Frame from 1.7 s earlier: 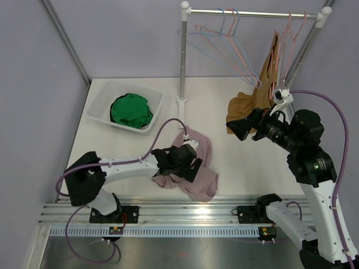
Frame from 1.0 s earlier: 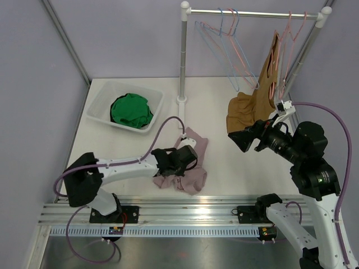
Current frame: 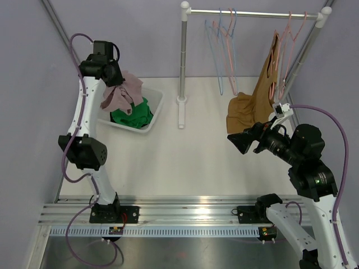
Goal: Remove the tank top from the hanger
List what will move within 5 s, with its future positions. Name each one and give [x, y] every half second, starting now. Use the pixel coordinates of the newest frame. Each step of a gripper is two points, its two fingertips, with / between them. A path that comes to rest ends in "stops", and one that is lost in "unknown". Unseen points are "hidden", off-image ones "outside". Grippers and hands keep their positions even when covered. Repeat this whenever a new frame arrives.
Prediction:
pink tank top: [122, 93] [123, 99] [123, 105] stops
brown tank top: [255, 98] [255, 98] [255, 98] [255, 98] [255, 98] [255, 98] [255, 97] [254, 94] [253, 92] [243, 109] [229, 140]
pink hanger: [279, 59] [279, 59] [279, 59] [279, 59] [279, 59] [279, 59] [278, 58] [276, 55] [273, 55] [257, 87] [231, 138]
robot's left gripper: [117, 83]/[119, 83] [122, 111]/[123, 111] [104, 94]/[120, 86] [101, 116]/[122, 109] [107, 144]/[128, 141] [110, 142]/[131, 139] [111, 142]/[131, 139] [111, 142]/[131, 139] [112, 141]/[132, 139] [115, 129]/[135, 128] [164, 123]/[183, 129]
robot's right gripper: [229, 135]/[244, 129] [231, 127]/[246, 125] [247, 105]/[267, 108] [260, 79]/[279, 83] [271, 56]/[286, 58] [276, 57]/[284, 58] [276, 57]/[278, 57] [274, 59]/[274, 59] [273, 52]/[273, 52] [253, 92]/[253, 92] [235, 143]/[235, 143]

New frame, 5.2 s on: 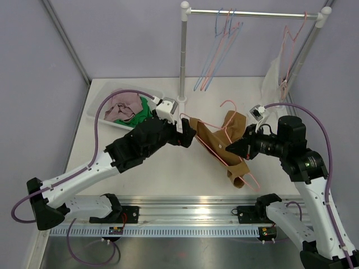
brown tank top: [225, 144] [216, 150] [205, 149] [201, 152] [200, 153] [204, 166] stops
pink hanger: [224, 141] [219, 143] [211, 143] [210, 143] [209, 143] [239, 102] [265, 102] [263, 70] [254, 45] [245, 50] [243, 53]
robot's left gripper: [176, 124]/[195, 130] [184, 124]/[185, 124] [158, 123]/[159, 123] [153, 121]/[155, 121] [161, 130]/[161, 130] [191, 164]/[191, 164] [160, 143]/[179, 149] [125, 145]/[146, 151] [121, 146]/[142, 151] [122, 146]/[143, 151] [126, 146]/[147, 150]
robot's right gripper: [227, 148]/[227, 148] [223, 150]/[223, 150] [219, 149]/[219, 149] [221, 153]/[221, 153] [221, 151]/[221, 151] [236, 121]/[236, 121] [263, 107]/[263, 107] [259, 76]/[259, 76] [252, 47]/[252, 47] [243, 56]/[243, 56] [236, 56]/[256, 58]

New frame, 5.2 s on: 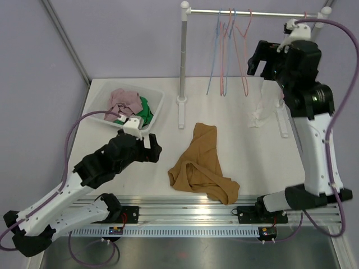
brown tank top: [204, 166] [205, 167] [204, 167] [189, 158] [149, 115] [130, 102] stops
robot's left gripper: [141, 145]/[161, 148] [181, 157]/[199, 165] [201, 167]/[206, 170] [183, 145]/[183, 145] [137, 97]/[137, 97] [118, 72]/[118, 72] [131, 107]/[131, 107] [115, 91]/[130, 84] [101, 113]/[120, 107] [105, 143]/[125, 139] [108, 142]/[128, 139]
robot's right gripper: [250, 61]/[275, 64] [235, 114]/[253, 112] [233, 129]/[250, 124] [236, 132]/[252, 126] [235, 132]/[251, 126] [233, 131]/[249, 124] [235, 124]/[252, 121] [257, 97]/[279, 101] [274, 72]/[297, 76] [287, 61]/[302, 64] [285, 66]/[285, 66]

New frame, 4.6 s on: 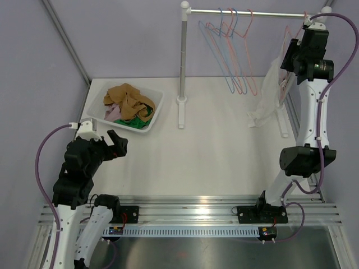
white tank top: [269, 92] [268, 92] [265, 90] [255, 114] [245, 137] [230, 144] [209, 147] [198, 148] stops
pink hanger: [291, 56] [288, 53] [290, 47] [275, 86] [257, 123] [232, 130] [210, 126] [199, 123] stops
robot's left gripper: [106, 142]/[126, 139] [109, 142]/[129, 139] [110, 142]/[130, 139] [113, 141]/[133, 140] [130, 129]/[150, 133] [139, 127]/[160, 132] [156, 109]/[177, 114] [154, 108]/[162, 109] [156, 107]/[165, 109] [160, 109]/[165, 110] [162, 109]/[163, 109]
robot's right gripper: [286, 63]/[296, 65] [285, 65]/[285, 65] [288, 59]/[288, 59] [277, 108]/[277, 108] [260, 137]/[260, 137] [238, 144]/[238, 144] [211, 137]/[211, 137] [206, 133]/[206, 133] stops

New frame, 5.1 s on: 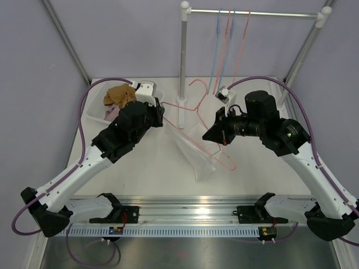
white tank top: [196, 149] [196, 149] [194, 150] [191, 161] [193, 163] stops
pink hanger: [197, 124] [200, 125] [206, 145] [202, 112] [254, 82] [232, 87] [216, 76] [211, 52] [211, 46] [210, 51] [212, 52]
robot's left gripper: [161, 108]/[163, 108] [161, 107]/[161, 107] [133, 104]/[133, 104] [175, 132]/[175, 132] [176, 146]/[176, 146] [156, 141]/[175, 147] [133, 145]/[153, 151] [134, 147]/[154, 154] [135, 147]/[154, 154] [135, 147]/[154, 154] [136, 146]/[156, 149]
robot's right gripper: [204, 136]/[204, 136] [207, 136]/[207, 136] [219, 155]/[219, 155] [209, 136]/[209, 136] [243, 111]/[243, 111] [232, 105]/[232, 105] [215, 87]/[215, 87] [211, 61]/[211, 61] [211, 55]/[211, 55] [209, 61]/[212, 61] [205, 70]/[227, 66]

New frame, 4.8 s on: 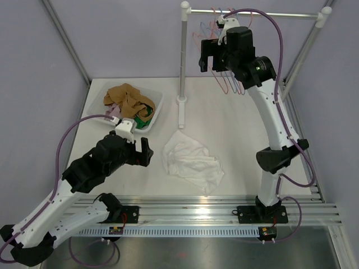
white tank top: [194, 163] [194, 163] [199, 167] [179, 153] [158, 129] [142, 102] [139, 103] stops
robot's left gripper: [132, 147]/[153, 151] [160, 150]/[179, 154] [178, 161]/[192, 166] [178, 161]/[178, 161] [151, 115]/[151, 115] [130, 79]/[130, 79] [125, 109]/[125, 109] [118, 109]/[129, 104] [98, 101]/[119, 92] [83, 146]/[107, 140] [85, 152]/[109, 146]
robot's right gripper: [201, 63]/[222, 60] [224, 104]/[245, 100] [218, 129]/[234, 123] [221, 132]/[238, 123] [221, 134]/[237, 125] [219, 135]/[234, 125] [217, 136]/[231, 126] [217, 137]/[232, 127] [231, 126]/[251, 122] [247, 129]/[270, 127] [253, 138]/[277, 137]

